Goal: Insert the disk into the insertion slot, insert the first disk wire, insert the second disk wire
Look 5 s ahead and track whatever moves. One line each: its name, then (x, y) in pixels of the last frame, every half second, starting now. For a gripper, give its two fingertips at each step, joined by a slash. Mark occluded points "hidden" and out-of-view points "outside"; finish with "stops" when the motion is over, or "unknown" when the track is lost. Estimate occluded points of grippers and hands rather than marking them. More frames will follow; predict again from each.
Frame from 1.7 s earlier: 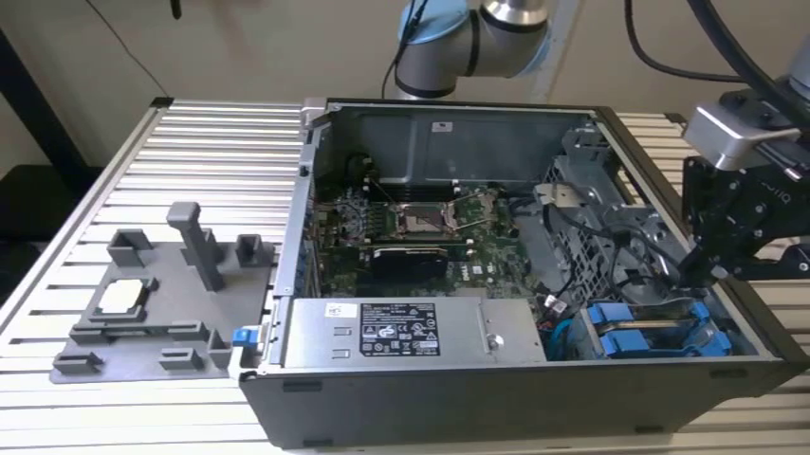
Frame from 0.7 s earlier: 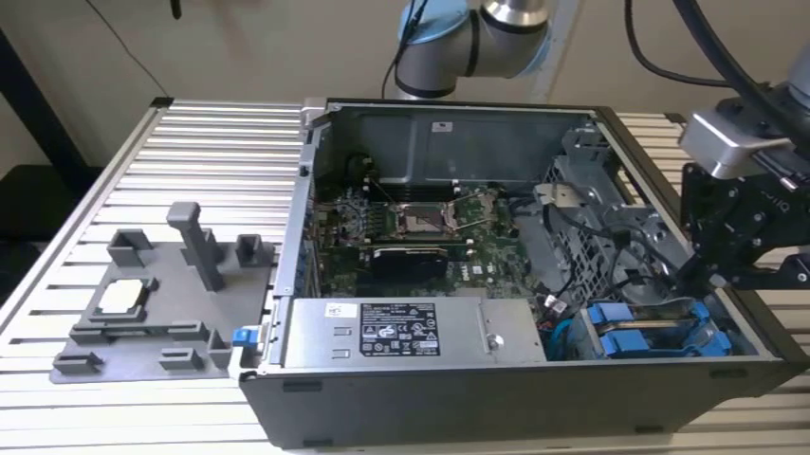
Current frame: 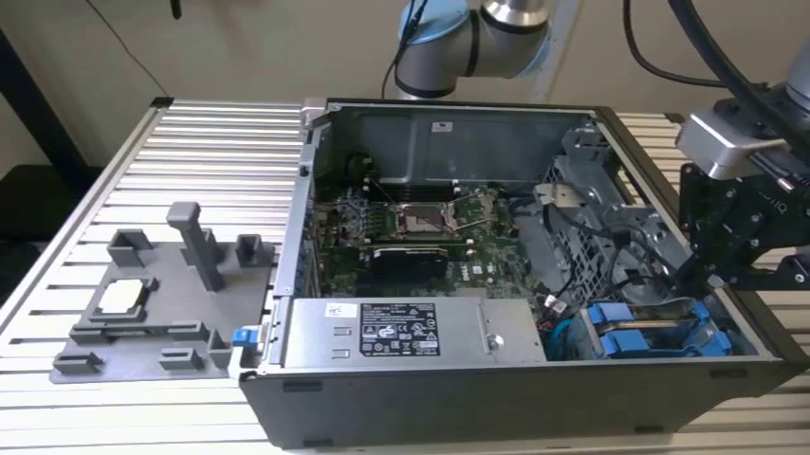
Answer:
gripper: (684, 283)/(691, 291) (681, 284)/(687, 293) (679, 287)/(685, 295) (676, 286)/(682, 294) (675, 288)/(681, 296) (673, 289)/(679, 297) stops

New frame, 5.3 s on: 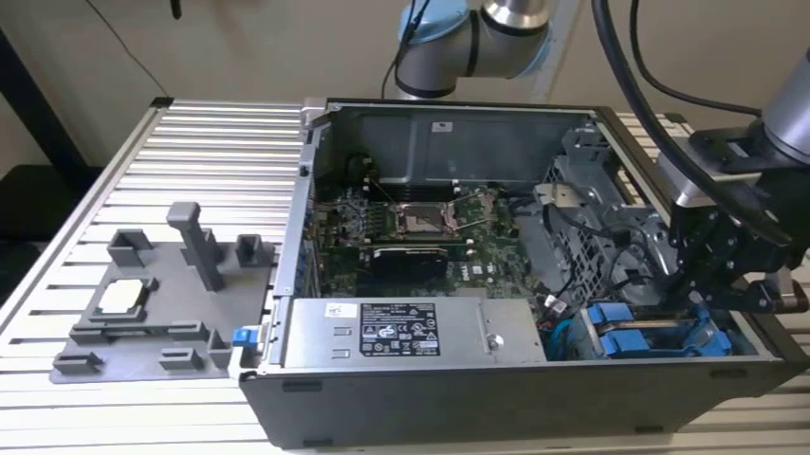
gripper: (671, 295)/(676, 303) (671, 295)/(676, 304) (671, 296)/(676, 304) (671, 297)/(676, 305) (670, 298)/(675, 306) (668, 300)/(673, 308) (666, 297)/(674, 312) (667, 290)/(679, 312) (673, 283)/(686, 304) (681, 274)/(695, 295) (691, 263)/(705, 285)

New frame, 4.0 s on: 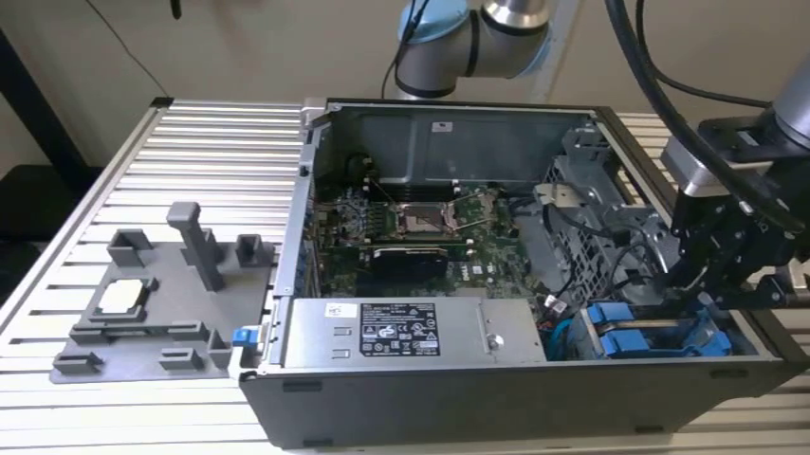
gripper: (673, 283)/(686, 304) (681, 274)/(695, 295) (691, 263)/(705, 285) (701, 252)/(716, 274) (702, 251)/(717, 273) (696, 243)/(711, 265) (685, 229)/(699, 249) (669, 225)/(682, 245) (646, 226)/(658, 246) (623, 227)/(634, 247) (610, 229)/(621, 249)

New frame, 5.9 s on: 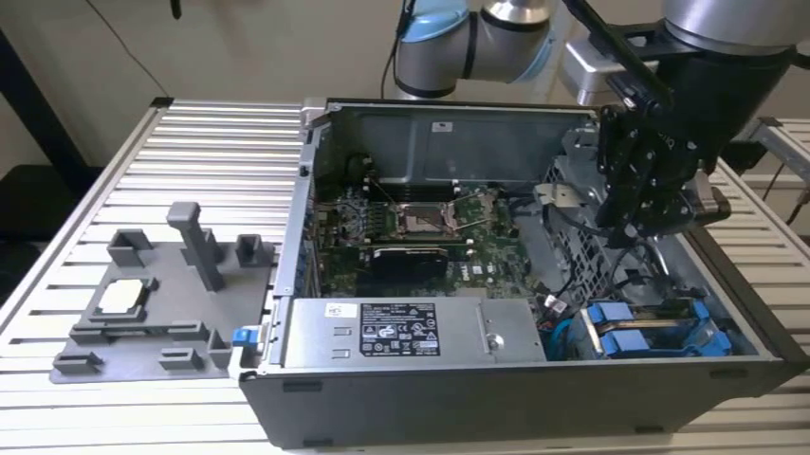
black disk power cable: (567, 224) (569, 222) (570, 221) (572, 222) (575, 222) (583, 226) (590, 230) (597, 234) stops
gripper: (606, 229)/(617, 248) (607, 231)/(618, 249) (610, 237)/(614, 244) (611, 238)/(614, 243) (618, 244)/(621, 250) (628, 253)/(632, 259) (639, 263)/(642, 269) (650, 274)/(654, 280) (652, 276)/(656, 283) (651, 270)/(655, 276) (655, 270)/(659, 277)

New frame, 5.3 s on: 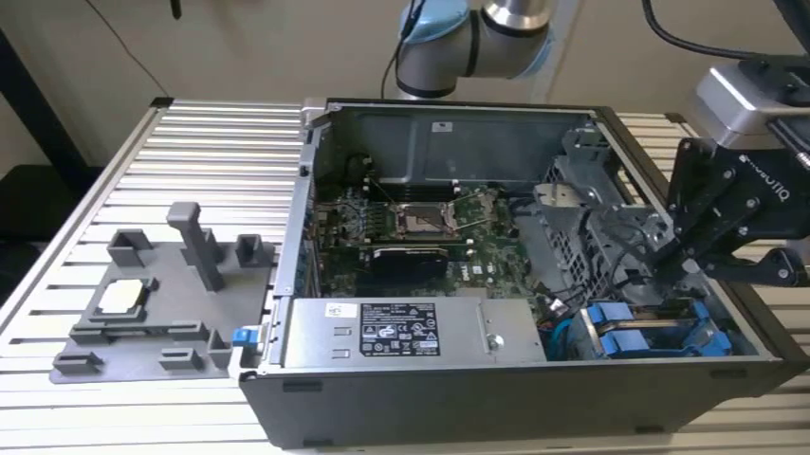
gripper: (659, 270)/(663, 277) (663, 272)/(667, 278) (658, 277)/(662, 284) (657, 279)/(661, 286) (658, 282)/(662, 289) (655, 287)/(658, 293) (653, 291)/(656, 297) (653, 294)/(656, 300) stops

